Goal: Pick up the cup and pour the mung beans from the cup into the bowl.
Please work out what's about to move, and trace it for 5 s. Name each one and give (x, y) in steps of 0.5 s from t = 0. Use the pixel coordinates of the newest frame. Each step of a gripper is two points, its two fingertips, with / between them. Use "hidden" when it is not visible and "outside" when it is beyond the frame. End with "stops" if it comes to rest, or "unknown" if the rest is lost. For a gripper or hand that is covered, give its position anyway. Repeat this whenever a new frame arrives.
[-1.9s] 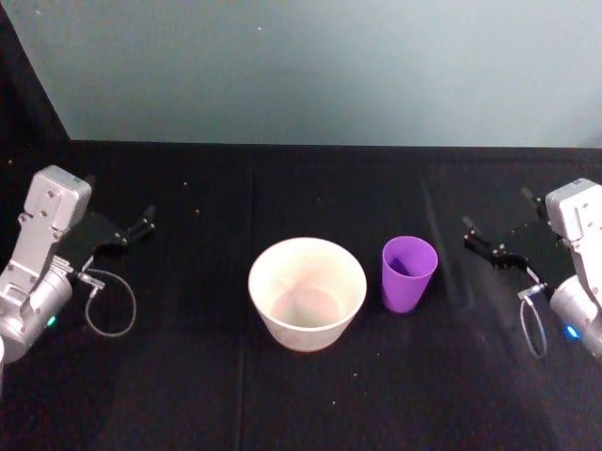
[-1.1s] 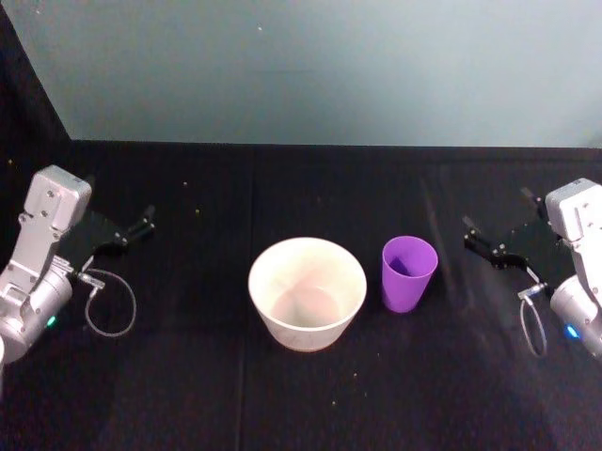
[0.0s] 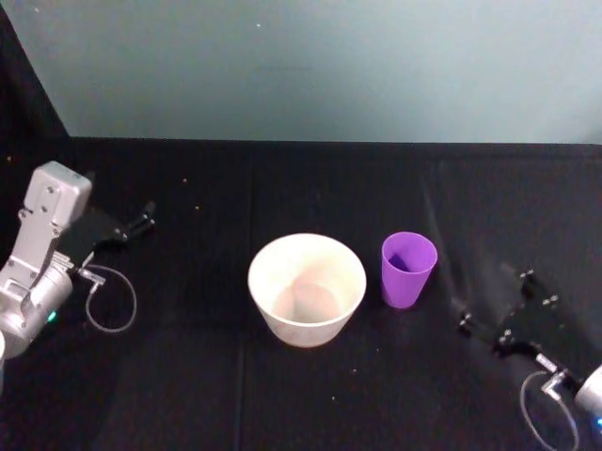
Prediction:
purple plastic cup: (408, 272) (407, 271) (405, 270) (405, 269) (406, 268) (409, 266) (420, 241) (445, 165) (456, 134) stops
right gripper: (453, 300)/(503, 265) (422, 285)/(471, 251) (391, 269)/(438, 237) (374, 260)/(418, 229) (376, 258)/(417, 230) (380, 255)/(417, 228) (390, 229)/(430, 202) (411, 148)/(456, 120) (420, 116)/(467, 87) stops

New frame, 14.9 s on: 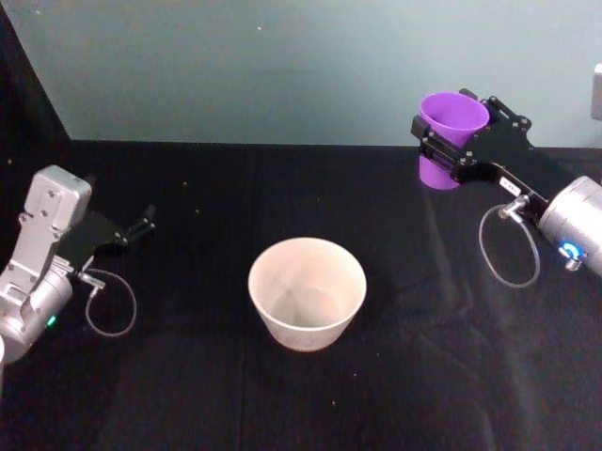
purple plastic cup: (451, 138) (451, 138) (451, 138) (451, 135) (431, 158) (404, 180) (377, 183) (370, 206) (368, 211) (363, 211) (360, 213)
green mung beans: hidden hidden hidden hidden hidden hidden (389, 193) hidden (342, 233) (332, 251) (314, 282)
right gripper: (415, 119)/(462, 90) (415, 119)/(462, 90) (415, 119)/(462, 90) (416, 116)/(463, 87) (396, 146)/(440, 113) (371, 179)/(411, 140) (350, 201)/(376, 149) (348, 231)/(350, 176) (349, 244)/(334, 190) (349, 249)/(326, 196) (348, 251)/(322, 201)

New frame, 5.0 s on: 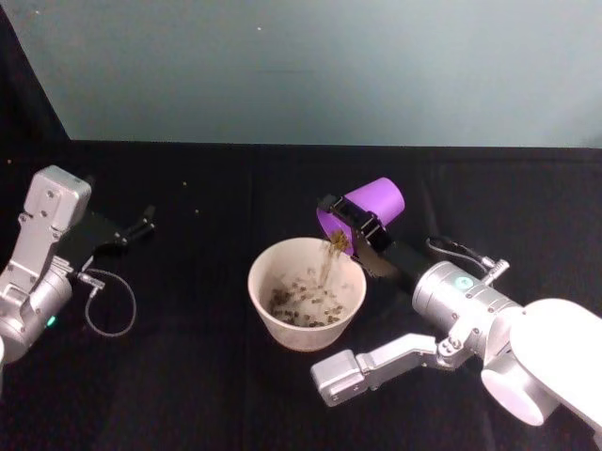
purple plastic cup: (360, 213) (358, 209) (355, 205) (364, 199) (410, 196) (435, 222) (427, 251) (417, 258) (415, 262) (417, 264) (418, 269)
green mung beans: (314, 282) (308, 294) (306, 299) (305, 302) (305, 305) (305, 306) (305, 306) (306, 305) stops
right gripper: (348, 251)/(322, 201) (348, 247)/(320, 197) (349, 246)/(312, 204) (355, 240)/(323, 193) (385, 216)/(402, 170) (403, 219)/(448, 186) (397, 239)/(441, 214) (388, 246)/(430, 221) (385, 250)/(427, 224) (389, 245)/(441, 214) (427, 213)/(488, 185)

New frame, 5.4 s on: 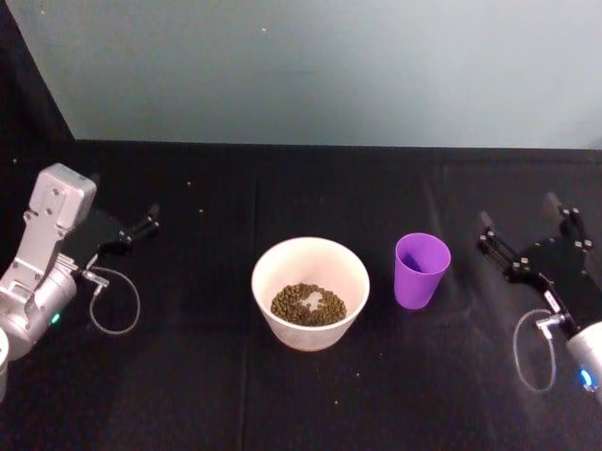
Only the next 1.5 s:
right gripper: (483, 213)/(550, 195) (487, 215)/(554, 198) (491, 218)/(558, 202) (493, 219)/(560, 204)

